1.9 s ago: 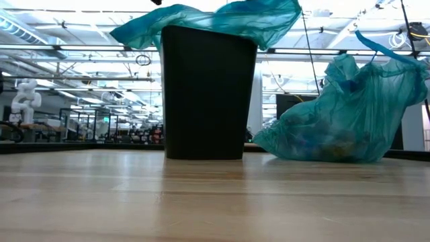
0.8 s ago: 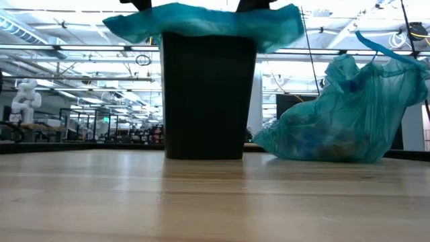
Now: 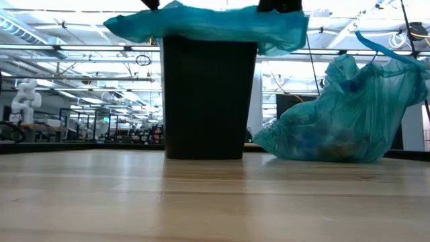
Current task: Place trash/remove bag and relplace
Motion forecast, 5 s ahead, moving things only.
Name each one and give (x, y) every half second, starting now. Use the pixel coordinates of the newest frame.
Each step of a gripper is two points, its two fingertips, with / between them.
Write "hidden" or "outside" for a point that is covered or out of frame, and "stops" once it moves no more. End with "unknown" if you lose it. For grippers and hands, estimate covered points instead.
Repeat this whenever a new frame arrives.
empty teal bin liner: (210, 34) (209, 32) (206, 38) (203, 48) (202, 49) (198, 49) (195, 45) (196, 47) stops
robot's left gripper: (154, 12)/(156, 7) (156, 30)/(159, 29) (155, 39)/(157, 40) (149, 52)/(151, 53) (152, 55)/(153, 55) (145, 51)/(146, 52) (145, 47)/(146, 48) (151, 33)/(153, 32) (152, 44)/(153, 41) (155, 38)/(157, 34) (155, 42)/(156, 38)
robot's right gripper: (260, 20)/(260, 20) (251, 37)/(251, 37) (245, 44)/(245, 44) (239, 58)/(239, 58) (237, 75)/(237, 75) (231, 59)/(231, 59) (232, 51)/(232, 51) (230, 40)/(230, 40) (233, 48)/(233, 48) (243, 63)/(243, 63) (227, 66)/(227, 66)

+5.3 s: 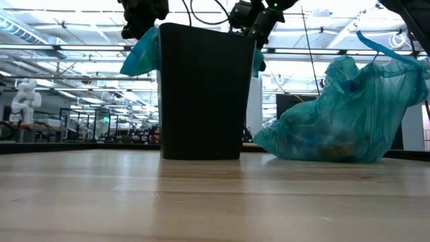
empty teal bin liner: (193, 50) (196, 52) (198, 51) (199, 49) (200, 48) (200, 44) (199, 40) (195, 32) (194, 32) (193, 35) (192, 37)
robot's left gripper: (153, 49)/(154, 47) (149, 52)/(151, 50) (149, 52)/(151, 50) (149, 52)/(151, 50) (161, 37)/(162, 33) (169, 45)/(170, 41) (168, 33)/(168, 27) (162, 20)/(161, 12) (160, 20)/(159, 13) (150, 28)/(149, 22) (141, 28)/(140, 22)
robot's right gripper: (233, 80)/(233, 80) (245, 81)/(245, 81) (246, 67)/(246, 67) (255, 49)/(255, 49) (227, 30)/(227, 30) (219, 52)/(219, 52) (228, 41)/(228, 41) (231, 21)/(231, 21) (258, 29)/(258, 29) (258, 34)/(258, 34) (257, 35)/(257, 35)

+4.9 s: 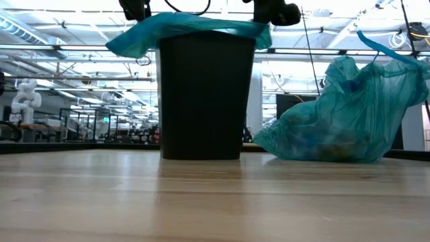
empty teal bin liner: (192, 36) (192, 41) (192, 46) stops
robot's left gripper: (142, 22)/(140, 16) (137, 53)/(136, 49) (144, 61)/(142, 57) (142, 25)/(141, 19) (150, 22)/(150, 17) (149, 41)/(150, 37) (162, 55)/(164, 53) (160, 55)/(163, 54) (155, 59)/(158, 59) (155, 64)/(158, 63) (153, 75)/(156, 74)
robot's right gripper: (257, 34)/(257, 34) (256, 47)/(256, 47) (269, 73)/(269, 73) (276, 38)/(276, 38) (236, 14)/(236, 14) (221, 44)/(221, 44) (224, 57)/(224, 57) (226, 59)/(226, 59) (231, 64)/(231, 64) (231, 51)/(231, 51) (233, 46)/(233, 46)

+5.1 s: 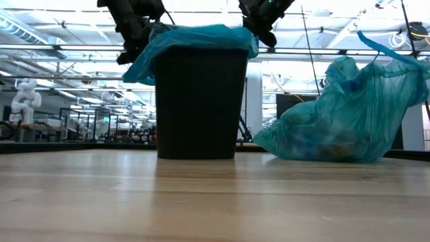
robot's left gripper: (154, 77)/(157, 75) (160, 74)/(163, 72) (161, 74)/(164, 72) (160, 74)/(162, 72) (159, 67)/(161, 64) (154, 51)/(156, 48) (138, 41)/(140, 37) (131, 45)/(133, 42) (130, 43)/(132, 40) (130, 42)/(131, 38) (123, 39)/(123, 33)
robot's right gripper: (235, 47)/(235, 47) (236, 46)/(236, 46) (234, 69)/(234, 69) (230, 87)/(230, 87) (244, 76)/(244, 76) (248, 67)/(248, 67) (258, 35)/(258, 35) (256, 51)/(256, 51) (258, 58)/(258, 58) (258, 71)/(258, 71) (264, 44)/(264, 44)

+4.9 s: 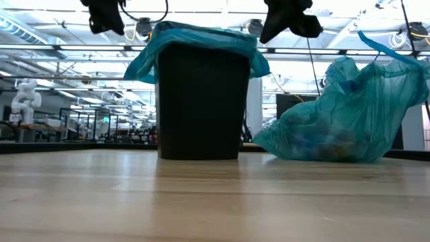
black trash bin: (202, 91) (202, 91) (198, 90) (194, 90) stops
empty teal bin liner: (198, 50) (198, 50) (194, 49) (189, 48) stops
filled teal trash bag: (349, 114) (349, 114) (349, 114) (349, 114) (349, 114) (349, 114) (350, 115) (351, 120) (352, 127) (353, 132) (353, 132)
robot's left gripper: (124, 33)/(124, 29) (143, 47)/(143, 41) (147, 74)/(149, 68) outside outside outside (86, 64)/(81, 58) (103, 59)/(99, 55) (109, 61)/(106, 56) (112, 82)/(109, 78) (112, 89)/(109, 87)
robot's right gripper: (263, 42)/(263, 42) (273, 37)/(273, 37) (290, 4)/(290, 4) outside (325, 5)/(325, 5) (293, 5)/(293, 5) (284, 53)/(284, 53) (290, 85)/(290, 85) (307, 87)/(307, 87) (314, 101)/(314, 101) (314, 101)/(314, 101)

